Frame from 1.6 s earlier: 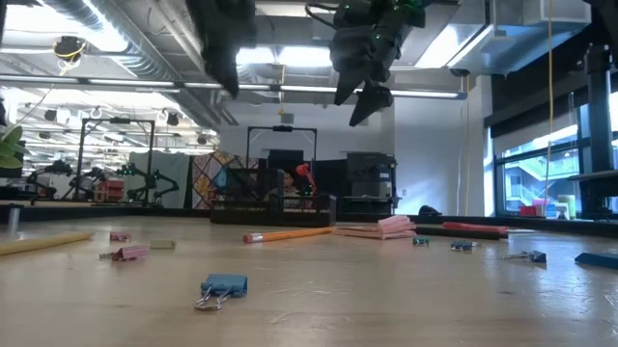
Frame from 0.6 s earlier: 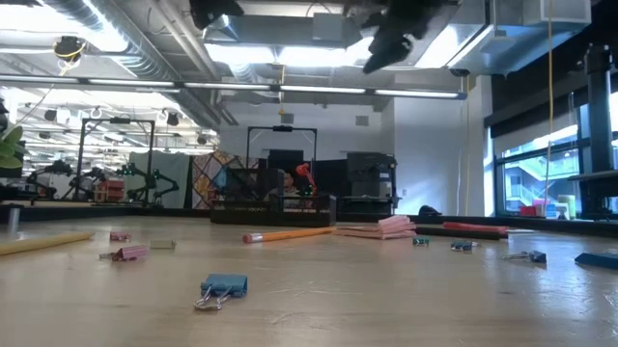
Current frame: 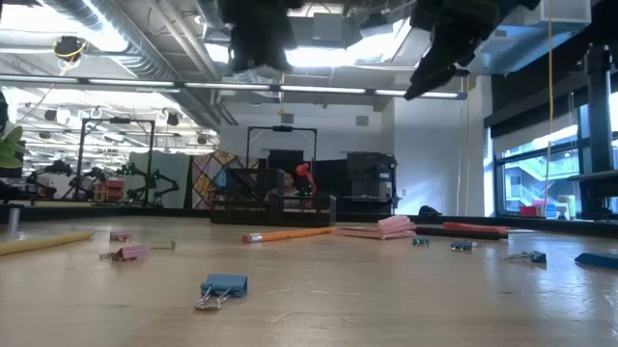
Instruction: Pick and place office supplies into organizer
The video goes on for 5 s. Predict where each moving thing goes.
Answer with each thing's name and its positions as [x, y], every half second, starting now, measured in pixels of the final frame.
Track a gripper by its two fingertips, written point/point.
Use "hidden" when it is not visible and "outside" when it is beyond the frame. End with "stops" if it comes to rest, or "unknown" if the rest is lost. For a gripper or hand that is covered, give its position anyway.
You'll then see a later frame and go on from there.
orange pencil: [290, 234] [290, 234] [290, 234] [290, 234] [290, 234] [290, 234] [290, 234] [276, 233] [262, 232] [253, 232] [248, 231]
robot's left gripper: [288, 71]/[292, 55] [275, 154]/[283, 149] [272, 168]/[286, 161] [248, 180]/[264, 175] [239, 217]/[255, 216] [240, 233]/[257, 232] [236, 240]/[249, 240] [229, 240]/[234, 240] [180, 236]/[182, 237] [179, 243]/[183, 246] [181, 244]/[184, 246]

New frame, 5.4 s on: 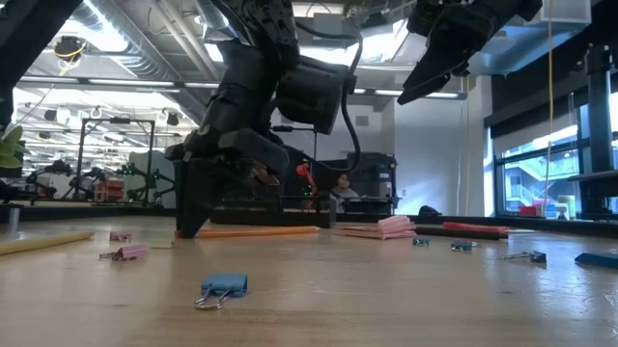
orange pencil: [249, 231] [260, 192] [270, 129] [278, 109] [279, 111] [302, 95] [323, 73] [331, 61] stops
robot's left gripper: [183, 245]/[184, 246] [197, 200]/[198, 200] [223, 133]/[224, 132] [228, 121]/[229, 120] [231, 123]/[231, 122] [268, 104]/[269, 103] [304, 64]/[305, 63] [306, 54]/[307, 53] [321, 35]/[322, 34] [316, 50]/[317, 48] [315, 43]/[316, 41]
robot's right gripper: [404, 89]/[398, 103] [404, 89]/[398, 103] [394, 80]/[390, 95] [361, 46]/[356, 58] [350, 71]/[352, 66] [360, 74]/[345, 51] [349, 93]/[333, 59] [346, 87]/[335, 63] [344, 83]/[337, 67] [343, 80]/[336, 64] [341, 78]/[334, 62]

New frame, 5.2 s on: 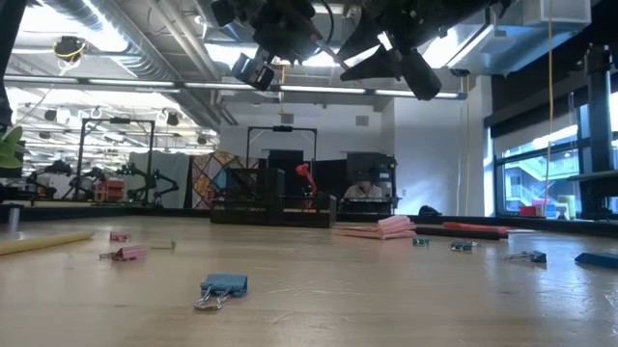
orange pencil: [333, 56] [334, 57] [334, 57] [335, 57] [338, 51] [341, 70] [314, 93] stops
robot's left gripper: [315, 42]/[316, 40] [315, 41]/[316, 39] [314, 42]/[317, 35] [305, 51]/[312, 30] [279, 89]/[281, 71] [268, 86]/[266, 77] [262, 44]/[258, 33] [276, 65]/[273, 55] [287, 60]/[285, 49] [289, 58]/[287, 49] [289, 53]/[289, 52]
robot's right gripper: [340, 79]/[334, 63] [339, 75]/[337, 72] [338, 74]/[337, 71] [338, 73]/[337, 70] [332, 56]/[333, 56] [329, 69]/[330, 70] [306, 92]/[307, 94] stops

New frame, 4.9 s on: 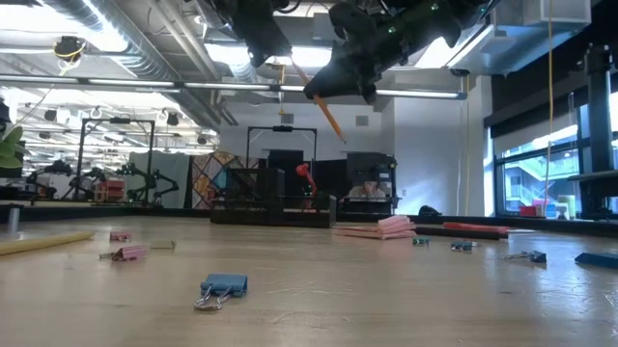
orange pencil: [317, 96] [316, 97] [313, 101] [305, 107] [282, 119] [257, 119] [255, 142] [260, 161] [247, 169] [239, 174] [239, 174]
robot's left gripper: [290, 54]/[289, 51] [289, 53]/[288, 52] [288, 54]/[288, 53] [281, 59]/[281, 59] [263, 92]/[263, 92] [240, 78]/[240, 77] [243, 104]/[243, 103] [252, 127]/[252, 127] [250, 138]/[251, 136] [235, 131]/[238, 127] [235, 36]/[235, 26]
robot's right gripper: [305, 94]/[306, 95] [305, 94]/[307, 96] [305, 93]/[308, 98] [344, 140]/[351, 149] [366, 158]/[374, 165] [362, 155]/[370, 163] [356, 151]/[364, 159] [356, 151]/[364, 159] [357, 152]/[364, 159] [357, 152]/[363, 159] [351, 146]/[355, 153]

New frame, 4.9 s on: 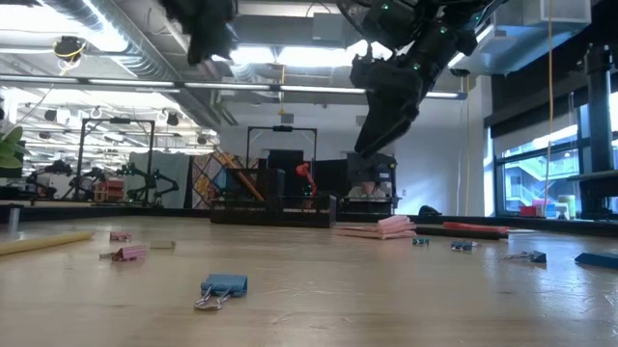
yellow pencil: [39, 243] [39, 243] [39, 243] [39, 243] [39, 243] [39, 243] [39, 243] [39, 243] [40, 243] [68, 222] [147, 122]
small pink binder clip: [120, 236] [120, 236] [120, 236] [120, 236] [120, 236] [120, 236] [120, 236] [120, 236] [120, 236] [129, 237] [136, 237]
robot's left gripper: [234, 58]/[235, 50] outside [140, 4]/outside outside/[4, 83] outside outside outside outside outside outside [132, 105]/[132, 105]
robot's right gripper: [355, 151]/[360, 157] [348, 141]/[348, 149] [347, 139]/[345, 146] [348, 135]/[343, 144] [347, 134]/[342, 143] stops

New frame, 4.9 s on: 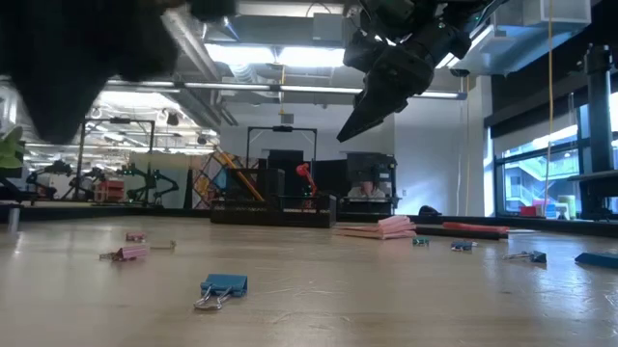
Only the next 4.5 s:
yellow pencil: [133, 141] [202, 48] [248, 10] [278, 6] [291, 6] [300, 6] [305, 6] [305, 7] [306, 7] [310, 13]
robot's left gripper: [72, 143]/[72, 143] [228, 25]/[228, 25] [243, 16]/[244, 15] outside outside outside outside outside outside outside
robot's right gripper: [344, 132]/[338, 140] [350, 134]/[338, 135] [314, 71]/[308, 43] [299, 32]/outside [295, 19]/outside [295, 17]/outside [295, 8]/[295, 3] [295, 10]/[295, 6] [294, 5]/[294, 2] [302, 10]/[303, 7]

